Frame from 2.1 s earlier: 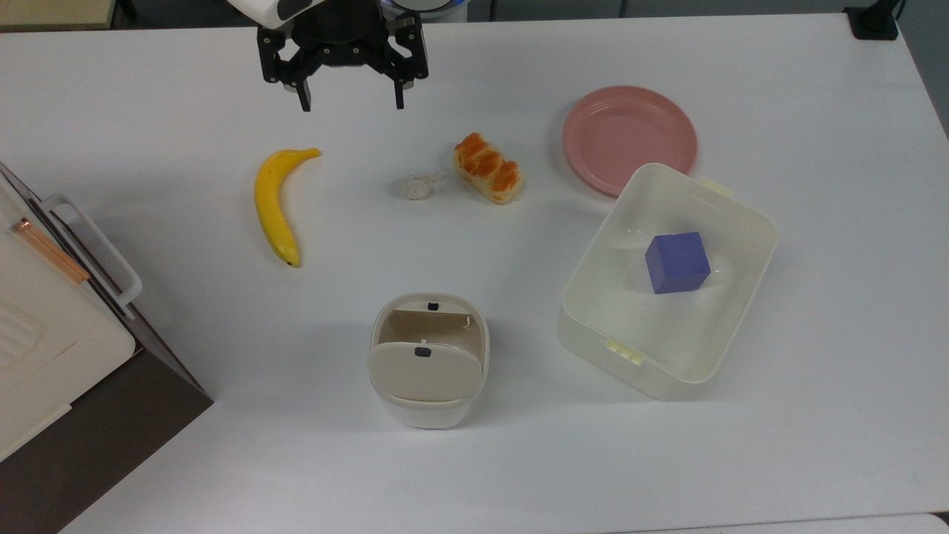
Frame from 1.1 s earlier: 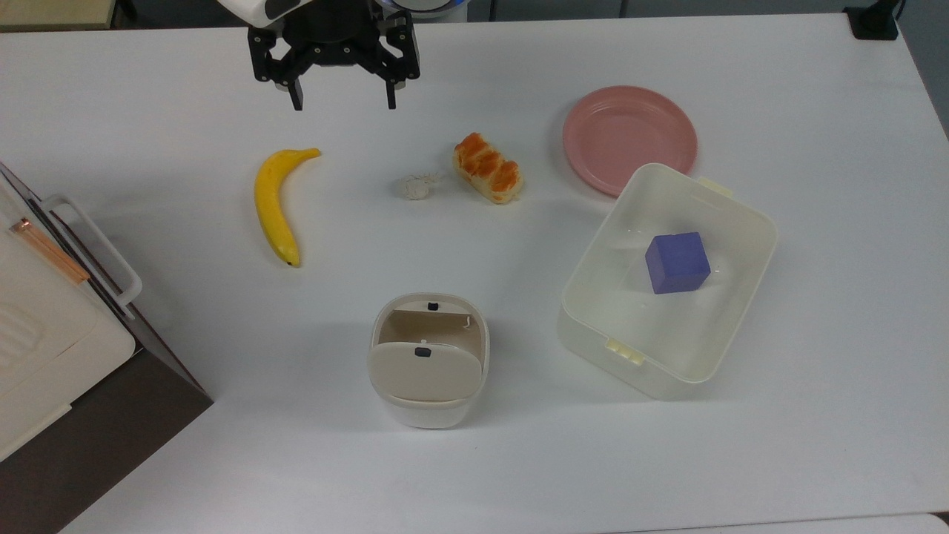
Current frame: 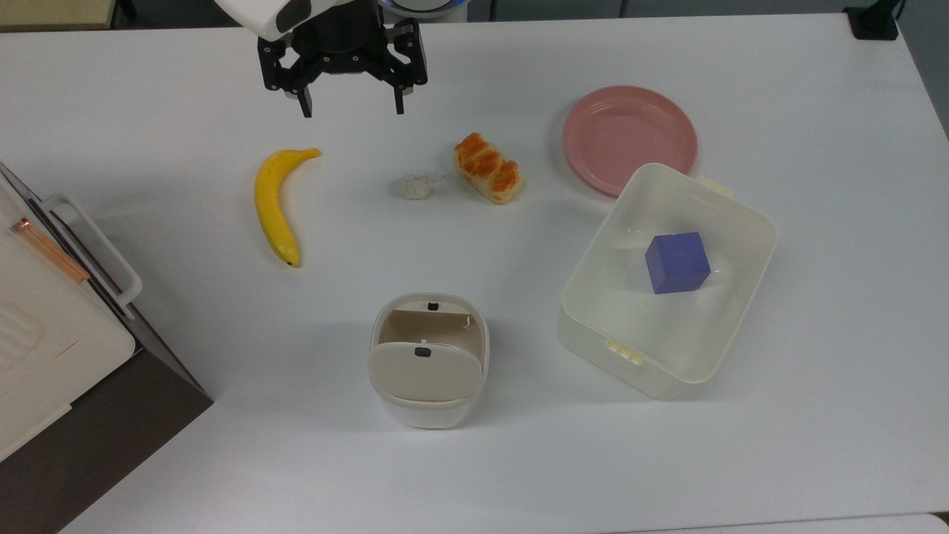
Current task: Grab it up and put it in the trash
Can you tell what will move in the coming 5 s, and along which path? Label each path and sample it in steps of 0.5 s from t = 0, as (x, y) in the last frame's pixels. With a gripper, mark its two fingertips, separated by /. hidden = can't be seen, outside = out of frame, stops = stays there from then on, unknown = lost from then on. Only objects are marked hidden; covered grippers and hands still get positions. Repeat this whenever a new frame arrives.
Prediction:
black two-finger gripper: (308, 117)/(400, 114) (315, 118)/(404, 114) (332, 120)/(413, 115) (345, 135)/(420, 128) (355, 153)/(424, 145) (361, 174)/(428, 165) (374, 180)/(438, 170) (382, 185)/(444, 175) (386, 193)/(439, 184) (399, 194)/(428, 188) (399, 195)/(427, 189)

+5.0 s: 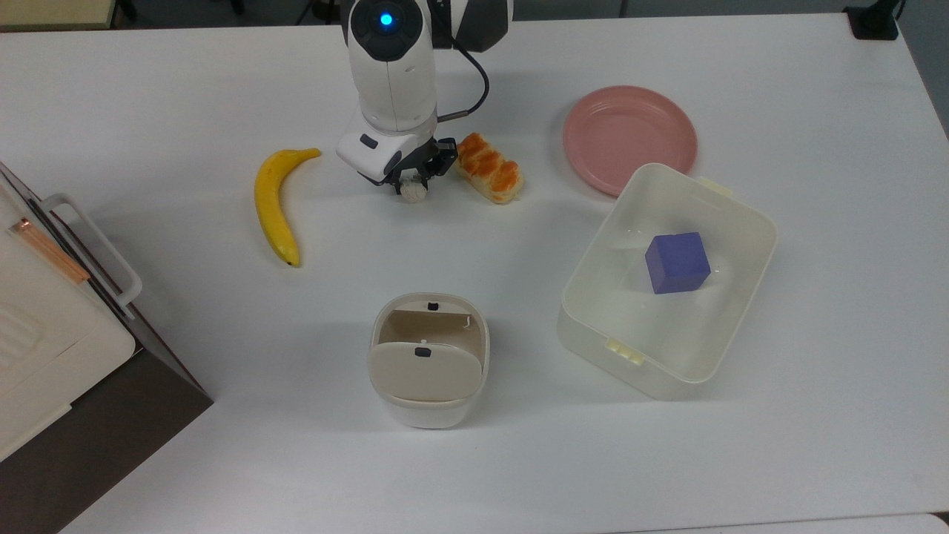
crumpled white paper ball: (414, 190) (411, 195) (398, 207) (387, 242) (384, 284) (412, 317) (428, 326) hidden hidden hidden hidden
black two-finger gripper: (399, 194)/(427, 188) (397, 202)/(425, 196) (381, 216)/(414, 211) (368, 251)/(403, 247) (365, 294)/(401, 290) (394, 326)/(428, 320) (406, 336)/(447, 329) (381, 322)/(463, 313) (349, 255)/(439, 250) (297, 142)/(391, 144) (286, 112)/(378, 114)

